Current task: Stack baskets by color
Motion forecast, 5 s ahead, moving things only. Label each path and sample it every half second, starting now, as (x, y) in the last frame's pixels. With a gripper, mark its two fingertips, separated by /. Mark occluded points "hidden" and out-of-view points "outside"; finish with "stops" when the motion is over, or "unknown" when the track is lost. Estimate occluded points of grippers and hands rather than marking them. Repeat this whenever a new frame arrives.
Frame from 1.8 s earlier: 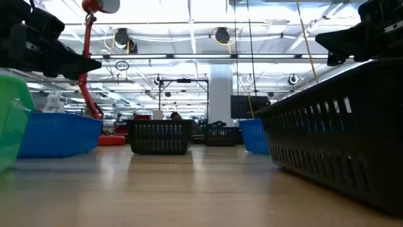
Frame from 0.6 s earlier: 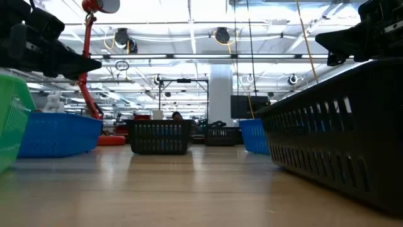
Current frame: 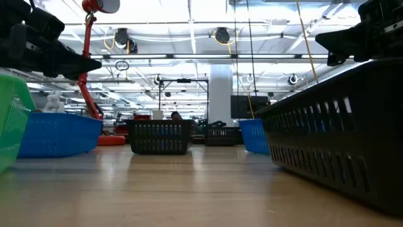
robot's left gripper: (100, 65)/(100, 64) (100, 65)/(100, 64) (100, 65)/(100, 64) (100, 65)/(100, 64) (100, 65)/(100, 64) (101, 59)/(100, 59) outside outside outside outside outside
robot's right gripper: (320, 34)/(320, 34) (320, 34)/(320, 34) (320, 34)/(320, 34) (320, 34)/(320, 34) (320, 34)/(320, 34) (320, 34)/(320, 34) (320, 33)/(320, 33) (321, 26)/(321, 26) outside outside outside

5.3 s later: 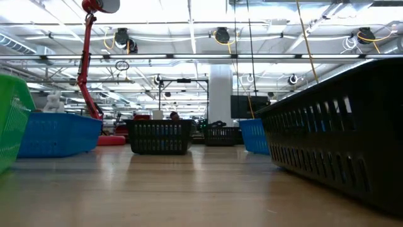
black plastic basket: (159, 137) (159, 137) (159, 137) (159, 137) (159, 137) (160, 137) (169, 129) (196, 88) (216, 37) (218, 34) (221, 66)
robot's left gripper: outside outside (159, 36)/(153, 29) (166, 67)/(159, 67) (164, 91)/(156, 93) (159, 122)/(152, 126) (161, 126)/(160, 127) (192, 64)/(192, 64) (210, 17)/(210, 17) (212, 22)/(212, 22) (220, 58)/(220, 58)
robot's right gripper: outside outside (260, 3)/(260, 3) outside outside outside outside outside outside outside outside

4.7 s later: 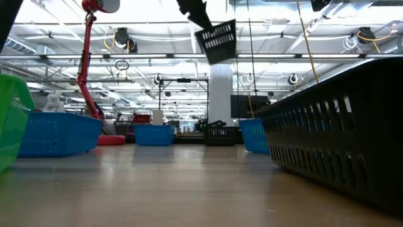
black plastic basket: (217, 42) (224, 83) (224, 109) (221, 120) (219, 125) (217, 128) (217, 134) stops
robot's left gripper: (214, 33)/(214, 34) (222, 74)/(222, 74) (223, 99)/(223, 99) (221, 111)/(221, 111) (218, 116)/(218, 117) (215, 116)/(216, 118) (215, 101)/(218, 105) (211, 51)/(213, 48) (189, 35)/(189, 32) (184, 33)/(183, 29) (184, 33)/(183, 28)
robot's right gripper: outside outside outside outside outside outside outside (296, 6)/(296, 6) outside outside outside

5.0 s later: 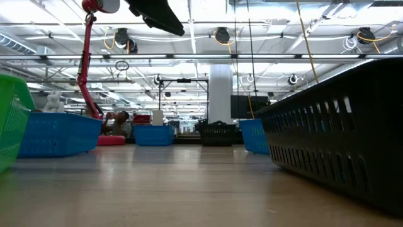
green plastic basket: hidden hidden hidden hidden (401, 57) (365, 41) (310, 37) (263, 40) (256, 56) (258, 78) (261, 100)
robot's left gripper: (184, 33)/(183, 28) (186, 31)/(185, 26) (187, 29)/(186, 25) (187, 29)/(186, 25) (187, 29)/(186, 26) (185, 33)/(183, 29) (170, 51)/(169, 49) (167, 60)/(167, 59) (169, 60)/(168, 59) (170, 59)/(169, 59) (172, 57)/(172, 56)
robot's right gripper: outside outside outside outside outside outside (308, 21)/(308, 21) (273, 38)/(273, 38) (263, 52)/(263, 52) (265, 69)/(265, 69) (270, 97)/(270, 97)

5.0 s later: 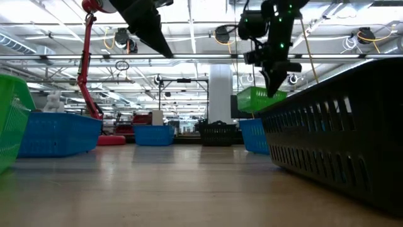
green plastic basket: (261, 100) (267, 113) (266, 115) (267, 122) (268, 127) hidden hidden hidden hidden hidden hidden
robot's left gripper: (172, 57)/(172, 56) (173, 57)/(173, 56) (173, 57)/(173, 56) (173, 56)/(173, 55) (173, 56)/(173, 55) (173, 56)/(174, 55) (167, 49)/(166, 47) (119, 41)/(114, 36) (56, 53)/(33, 44) (56, 74)/(33, 71) (44, 100)/(24, 106)
robot's right gripper: (270, 97)/(270, 97) (276, 110)/(276, 110) (275, 112)/(274, 112) (276, 118)/(275, 118) (277, 118)/(276, 117) (272, 101)/(270, 97) (273, 54)/(273, 57) (286, 17)/(283, 26) outside/(291, 6) outside/(293, 5) outside/(293, 5)

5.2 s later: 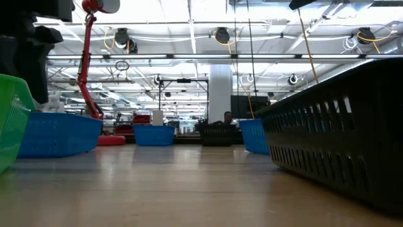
blue plastic basket: (55, 135) (62, 134) (98, 96) (144, 49) (160, 50) (162, 76) (161, 103) (159, 116) stops
robot's left gripper: (44, 104)/(25, 111) (46, 124)/(44, 125) (92, 81)/(91, 82) (140, 32)/(139, 32) (157, 37)/(157, 37) (160, 68)/(160, 68) (160, 100)/(160, 100) (161, 110)/(160, 110) (160, 111)/(160, 111) (160, 112)/(160, 112) (163, 113)/(163, 113)
robot's right gripper: outside/(293, 5) outside/(293, 5) outside/(292, 4) outside/(294, 6) outside/(295, 5) outside/(297, 6) outside/(305, 1) stops

